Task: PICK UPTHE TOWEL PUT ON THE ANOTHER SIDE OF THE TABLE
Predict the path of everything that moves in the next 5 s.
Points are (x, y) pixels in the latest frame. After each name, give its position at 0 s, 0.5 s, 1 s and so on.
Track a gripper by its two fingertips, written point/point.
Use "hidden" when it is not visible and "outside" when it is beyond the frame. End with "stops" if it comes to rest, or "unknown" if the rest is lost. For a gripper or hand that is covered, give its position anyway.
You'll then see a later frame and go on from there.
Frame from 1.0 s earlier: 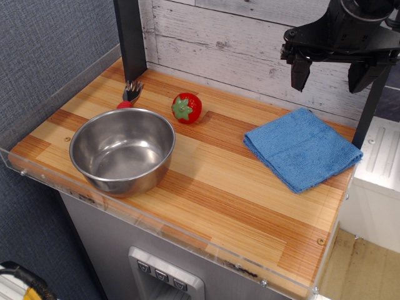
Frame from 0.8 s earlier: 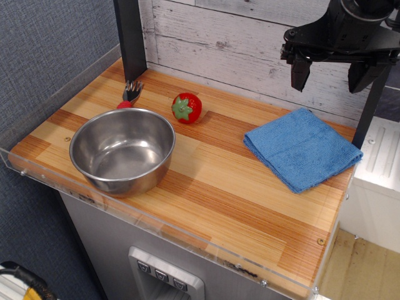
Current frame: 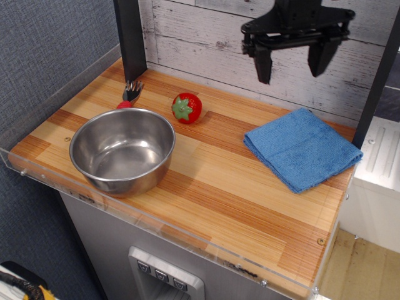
blue folded towel: (302, 149) (302, 149) (302, 149) (302, 149) (302, 149) (301, 149) (261, 139) (220, 131) (200, 129) stops
red toy strawberry: (187, 108) (187, 108) (187, 108) (187, 108) (187, 108) (187, 108) (187, 108) (174, 102) (160, 98) stops
black robot gripper: (266, 84)/(316, 76) (265, 87)/(313, 81) (279, 115)/(327, 113) (283, 133)/(328, 131) (284, 146)/(327, 144) (282, 150)/(324, 148) (241, 142)/(282, 137) (199, 134)/(238, 128) (179, 131)/(216, 125) (181, 125)/(220, 118) (184, 114)/(225, 105)

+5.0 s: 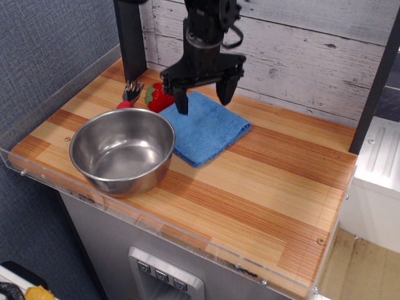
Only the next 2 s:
black robot gripper: (184, 114)/(225, 105) (184, 85)/(226, 73) (185, 64)/(230, 49) (187, 42)/(233, 26) (188, 29)/(235, 11)

